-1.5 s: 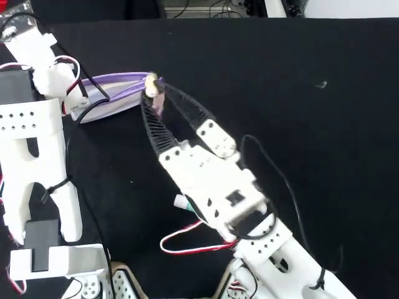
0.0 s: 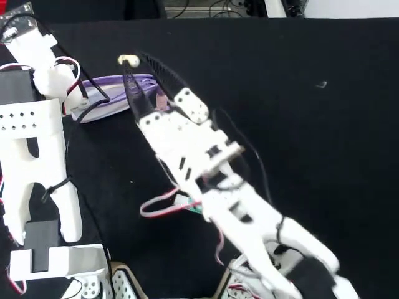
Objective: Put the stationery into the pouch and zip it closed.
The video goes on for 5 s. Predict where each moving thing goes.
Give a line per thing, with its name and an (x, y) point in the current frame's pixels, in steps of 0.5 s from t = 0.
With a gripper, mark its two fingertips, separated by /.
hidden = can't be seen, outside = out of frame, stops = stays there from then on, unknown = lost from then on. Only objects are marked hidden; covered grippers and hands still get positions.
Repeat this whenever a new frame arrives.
translucent purple zipper pouch: (115, 98) (114, 96) (113, 94) (112, 95) (111, 97) (107, 98) (89, 95) stops
cream pen: (129, 61) (123, 69) (118, 78) (115, 84) hidden hidden (84, 95) stops
left gripper: (85, 91)/(88, 95) (84, 90)/(87, 95) (83, 90)/(86, 94) (82, 90)/(85, 95) (80, 91)/(83, 96) (78, 92)/(81, 96) (55, 91)/(58, 95) (50, 91)/(52, 95) (50, 91)/(52, 95) (53, 90)/(56, 95) (54, 90)/(56, 94)
right gripper: (125, 62)/(138, 53) (121, 72)/(133, 63) (116, 83)/(129, 73) (111, 87)/(123, 76) (103, 86)/(120, 75) (103, 83)/(133, 62) (135, 115)/(164, 85) (173, 174)/(201, 152) (184, 210)/(202, 183) (183, 214)/(195, 192) (180, 204)/(191, 186)

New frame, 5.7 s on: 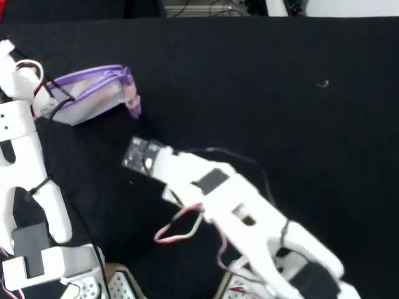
translucent purple zipper pouch: (86, 95) (95, 97) (97, 98) (109, 97) (116, 95) (116, 96) (115, 95) (104, 95) (103, 96) (99, 96) (90, 94)
cream pen: (85, 96) (94, 98) (95, 100) (103, 100) (108, 98) (109, 98) (107, 100) hidden hidden hidden hidden
green and white glue stick: hidden hidden (210, 126) (184, 122) (161, 117) (142, 92) (129, 91) (137, 106) (131, 85) (156, 135) (172, 167)
left gripper: (54, 90)/(57, 94) (64, 91)/(67, 95) (66, 92)/(69, 96) (80, 92)/(83, 97) (89, 93)/(92, 98) (89, 93)/(92, 98) (87, 93)/(90, 98) (72, 91)/(75, 95) (72, 90)/(75, 95) (69, 91)/(72, 96) (58, 91)/(61, 95)
right gripper: (176, 191)/(185, 178) (179, 144)/(188, 132) (185, 99)/(194, 92) (161, 97)/(172, 89) (133, 90)/(145, 82) (116, 61)/(125, 54) (107, 65)/(117, 59) (114, 82)/(122, 76) (107, 55)/(120, 49) (151, 77)/(160, 72) (176, 112)/(190, 106)

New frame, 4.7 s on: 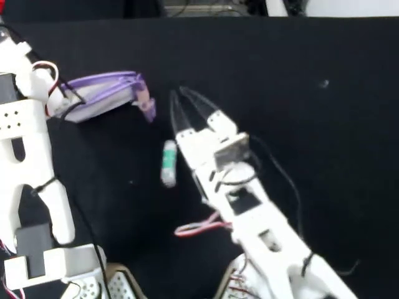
translucent purple zipper pouch: (97, 97) (86, 93) (79, 91) (80, 92) (85, 93) (89, 95) (93, 96) stops
green and white glue stick: (169, 163) (174, 169) (177, 173) (177, 169) (177, 162) (172, 146) (150, 99) (122, 74) (98, 78) (90, 80) (85, 74)
left gripper: (67, 92)/(70, 96) (53, 90)/(55, 94) (43, 89)/(46, 93) (46, 90)/(48, 94) (52, 91)/(55, 95) (58, 92)/(61, 96) (64, 92)/(66, 97) stops
right gripper: (173, 91)/(181, 88) (178, 127)/(196, 118) (177, 154)/(199, 144) (169, 161)/(188, 154) (169, 155)/(185, 149) (164, 141)/(178, 135) (140, 98)/(157, 87) (111, 76)/(131, 61) (87, 81)/(108, 65) (78, 79)/(97, 65) (74, 72)/(91, 59)

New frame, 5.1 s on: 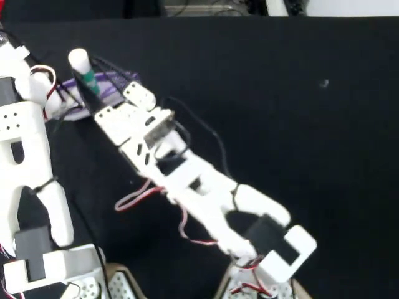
green and white glue stick: (84, 72) (87, 95) (79, 95) (77, 95) (77, 95) (77, 95) (77, 95) (77, 95) (80, 96) stops
white eraser in sleeve: hidden hidden hidden hidden hidden hidden hidden hidden (185, 123) (162, 117) (123, 108)
right gripper: (73, 70)/(90, 57) (80, 103)/(95, 86) (82, 95)/(104, 73) (123, 98)/(145, 72) (170, 157)/(195, 137) (189, 184)/(205, 161) (208, 211)/(215, 184) (212, 205)/(216, 191) (189, 152)/(199, 139) (155, 123)/(167, 110) (112, 109)/(124, 95)

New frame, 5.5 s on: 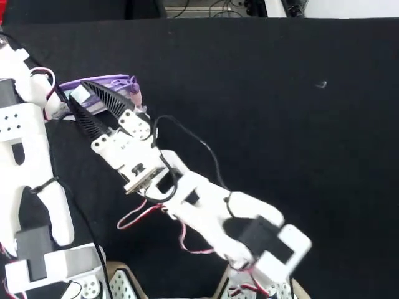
translucent purple zipper pouch: (94, 97) (95, 99) (91, 97) (89, 97) (89, 97) (89, 97) (90, 96) (101, 96) (126, 97) (152, 92) (196, 97)
cream pen: hidden hidden (90, 95) (90, 95) (90, 95) (90, 95) (91, 96) (103, 101) (135, 121) (150, 120) (181, 121)
green and white glue stick: (82, 97) (81, 98) (78, 97) (77, 97) (77, 97) (77, 97) (79, 97) (92, 101) (122, 112) (139, 109) (172, 108)
white eraser in sleeve: (84, 98) (86, 97) hidden (75, 95) (75, 95) (75, 95) (76, 95) (88, 98) (120, 106) (135, 99) (174, 97)
left gripper: (64, 93)/(66, 98) (64, 94)/(67, 98) (60, 94)/(63, 98) (59, 93)/(61, 98) (59, 93)/(61, 98) (59, 93)/(62, 98) (58, 93)/(62, 96) (49, 91)/(65, 85) (31, 83)/(62, 65) (36, 87)/(69, 70) (75, 94)/(113, 81)
right gripper: (69, 95)/(82, 81) (75, 97)/(86, 85) (75, 85)/(90, 64) (116, 83)/(136, 63) (132, 100)/(153, 84) (122, 100)/(141, 85) (122, 91)/(135, 85) (133, 82)/(145, 73) (148, 70)/(161, 60) (185, 52)/(197, 43) (251, 65)/(262, 58)

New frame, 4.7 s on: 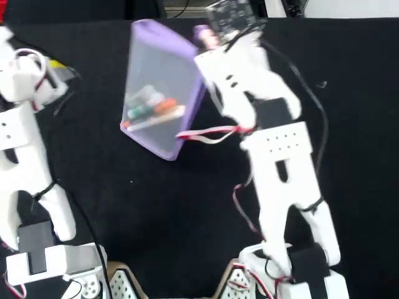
translucent purple zipper pouch: (163, 90) (208, 107) (197, 125) (169, 121) (163, 117) (161, 116) (155, 110) (153, 107) (156, 106) stops
cream pen: (156, 120) (188, 126) (171, 137) (146, 135) (143, 134) (142, 135) hidden hidden hidden hidden hidden
green and white glue stick: (145, 108) (182, 112) (174, 121) (153, 120) (147, 119) hidden hidden hidden hidden hidden hidden
white eraser in sleeve: (142, 97) (186, 102) (180, 114) (158, 114) hidden hidden hidden hidden hidden hidden hidden
left gripper: (39, 89)/(72, 72) (93, 98)/(132, 89) (106, 115)/(146, 110) (106, 131)/(146, 131) (137, 143)/(173, 160) (149, 136)/(179, 159) (143, 128)/(161, 140) (140, 126)/(152, 131) (143, 126)/(154, 132) stops
right gripper: (199, 45)/(211, 37) (268, 86)/(278, 78) (238, 127)/(247, 119) (181, 127)/(190, 120) (163, 123)/(171, 116) (158, 125)/(167, 117) (162, 114)/(171, 106) (181, 93)/(190, 85) (207, 69)/(216, 63) (227, 39)/(236, 34) (239, 14)/(247, 9)

